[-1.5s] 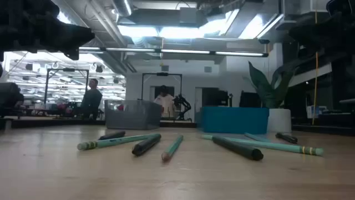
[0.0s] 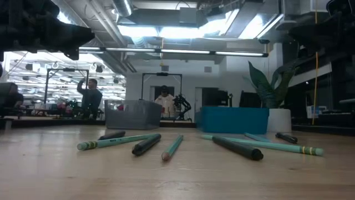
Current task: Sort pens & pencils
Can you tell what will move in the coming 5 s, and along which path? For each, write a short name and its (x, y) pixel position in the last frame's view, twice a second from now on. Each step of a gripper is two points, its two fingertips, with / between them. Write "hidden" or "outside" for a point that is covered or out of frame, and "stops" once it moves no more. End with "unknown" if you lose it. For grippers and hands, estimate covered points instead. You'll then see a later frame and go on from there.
robot's left gripper: (95, 37)/(92, 34) (95, 37)/(92, 34) (95, 33)/(92, 30) (89, 2)/outside outside outside outside (53, 17)/(53, 13) (48, 26)/(49, 23) (52, 27)/(54, 24) (58, 29)/(59, 27)
robot's right gripper: (289, 31)/(289, 31) (289, 29)/(289, 30) outside outside outside outside outside (243, 1)/(243, 2) (237, 46)/(238, 46) (256, 61)/(256, 61) (255, 69)/(257, 70)

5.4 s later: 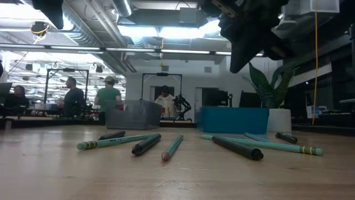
robot's right gripper: (232, 72)/(233, 72) (232, 68)/(234, 69) (240, 111)/(241, 112) (241, 108)/(248, 109) (250, 109)/(261, 111) (249, 114)/(260, 115) (244, 123)/(255, 125) (251, 131)/(263, 133) (253, 131)/(265, 133) (250, 132)/(261, 133) (251, 137)/(263, 139)

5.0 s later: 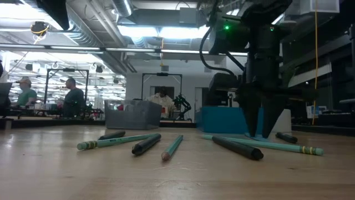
light blue-green pencil: (258, 138) (258, 138) (260, 138) (258, 137) (261, 121) (255, 92) (242, 84) (233, 90) (227, 92) (226, 92) hidden
robot's right gripper: (251, 137)/(263, 139) (250, 139)/(261, 140) (254, 140)/(259, 140) (254, 139)/(257, 140) (260, 127)/(263, 127) (247, 88)/(249, 88) (236, 87)/(238, 87) (229, 91)/(231, 91) (223, 92)/(225, 93) (223, 96)/(225, 96) (216, 110)/(219, 111)

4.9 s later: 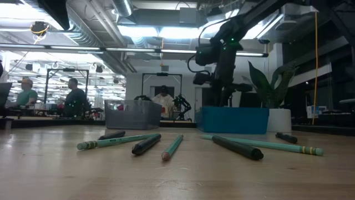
robot's right gripper: (216, 110)/(219, 110) (213, 109)/(215, 110) (211, 108)/(216, 110) (200, 79)/(203, 80) (198, 62)/(200, 63) (207, 34)/(210, 36) (231, 36)/(234, 38) (242, 42)/(245, 44) (248, 59)/(255, 62) (248, 61)/(254, 66) (253, 104)/(258, 108)

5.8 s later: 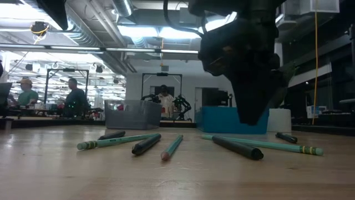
green pencil with yellow bands: (263, 144) (263, 144) (263, 144) (263, 144) (263, 144) (263, 144) (263, 144) (263, 144) (271, 144) (281, 144) (287, 144)
robot's right gripper: (244, 123)/(250, 125) (241, 123)/(247, 125) (238, 122)/(245, 125) (245, 135)/(252, 136) (237, 132)/(244, 135) (238, 144)/(245, 146) (242, 146)/(248, 147) (247, 147)/(250, 148) (251, 148)/(253, 148) (269, 144)/(270, 143) (267, 142)/(268, 142)

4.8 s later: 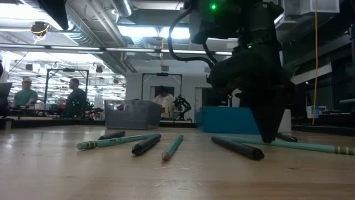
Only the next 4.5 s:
robot's right gripper: (268, 142)/(269, 142) (267, 141)/(267, 141) (264, 141)/(266, 141) (262, 142)/(266, 142) (262, 146)/(266, 146) (265, 146)/(265, 146) (270, 146)/(270, 146) (270, 142)/(270, 142) (268, 139)/(269, 139) (263, 138)/(266, 138)

